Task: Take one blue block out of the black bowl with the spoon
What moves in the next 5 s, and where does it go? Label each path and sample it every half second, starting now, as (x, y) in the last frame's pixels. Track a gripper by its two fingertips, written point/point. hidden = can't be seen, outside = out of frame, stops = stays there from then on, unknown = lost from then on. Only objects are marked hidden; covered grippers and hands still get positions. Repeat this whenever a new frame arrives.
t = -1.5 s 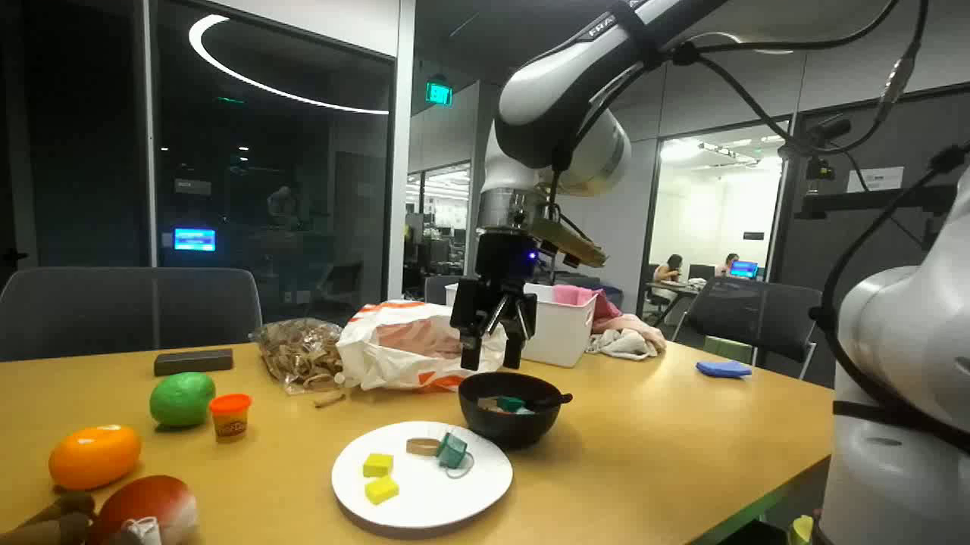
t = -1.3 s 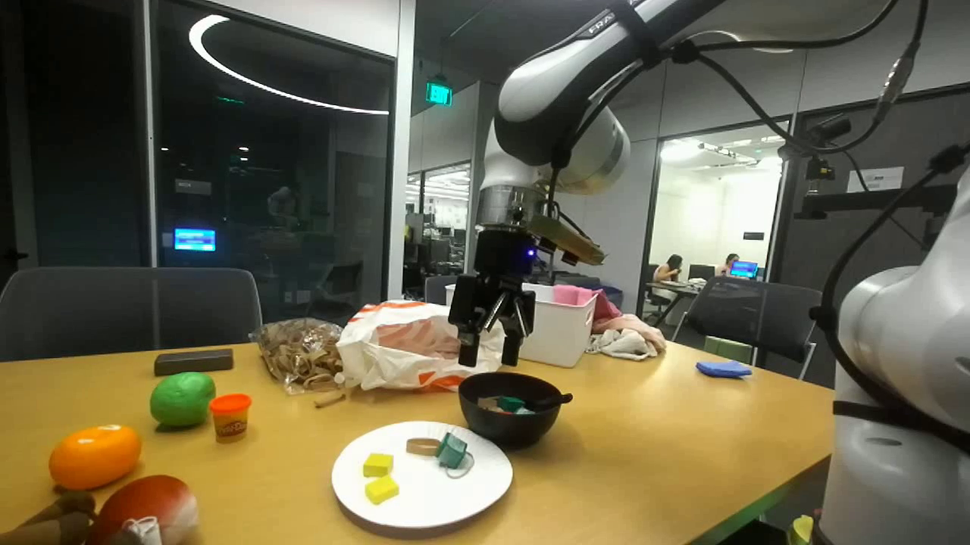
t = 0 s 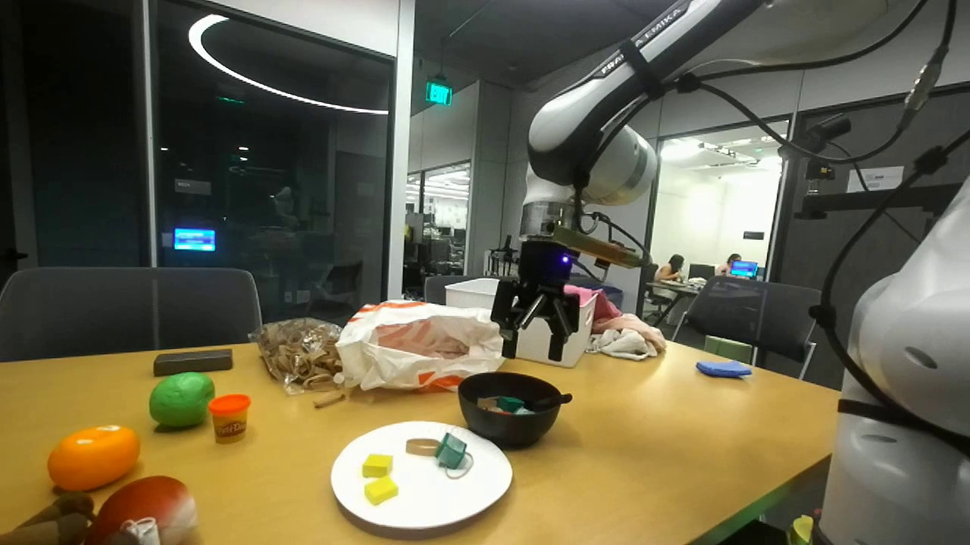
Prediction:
black spoon: (533, 406) (533, 406) (533, 406) (533, 406) (533, 406) (533, 407) (529, 406) (528, 404) (515, 404) (502, 396) (492, 388)
blue-green block: (509, 404) (509, 404) (509, 404) (509, 404) (509, 404) (509, 404) (508, 404) (504, 404) (488, 406) (468, 401) (457, 396)
black bowl: (509, 409) (509, 409) (509, 409) (509, 409) (509, 409) (509, 409) (509, 409) (507, 409) (500, 409) (491, 406) (488, 406)
gripper: (553, 359)/(511, 358) (584, 382)/(541, 382) (589, 388)/(546, 389) (586, 394)/(543, 394) (579, 402)/(550, 402) (565, 403)/(561, 403) (561, 400)/(556, 400) (567, 398)/(562, 398) (552, 398)/(548, 396) (525, 391)/(522, 387) (524, 378)/(521, 375)

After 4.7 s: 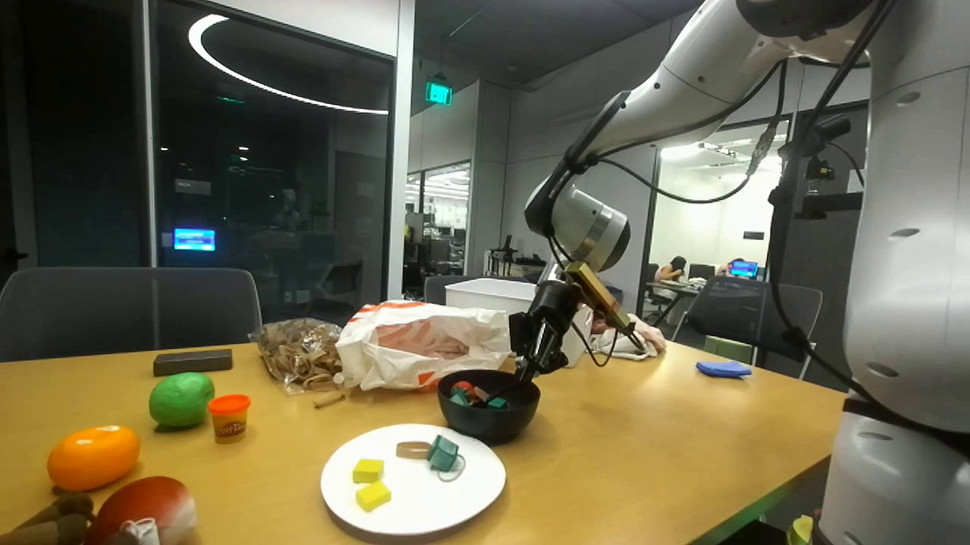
black spoon: (497, 394) (489, 386) (487, 385) (484, 380) (481, 376) (478, 369) (477, 355) (487, 353) (494, 371) (502, 388) (508, 401)
blue-green block: (461, 400) (456, 395) (453, 391) (434, 419) (414, 447) (399, 469) stops
gripper: (524, 389)/(521, 386) (525, 373)/(522, 370) (528, 372)/(526, 368) (527, 368)/(525, 364) (526, 361)/(524, 357) (527, 360)/(525, 357) (520, 345)/(518, 342) (527, 347)/(524, 345) (543, 357)/(539, 355) (547, 363)/(538, 359) (553, 359)/(522, 348)

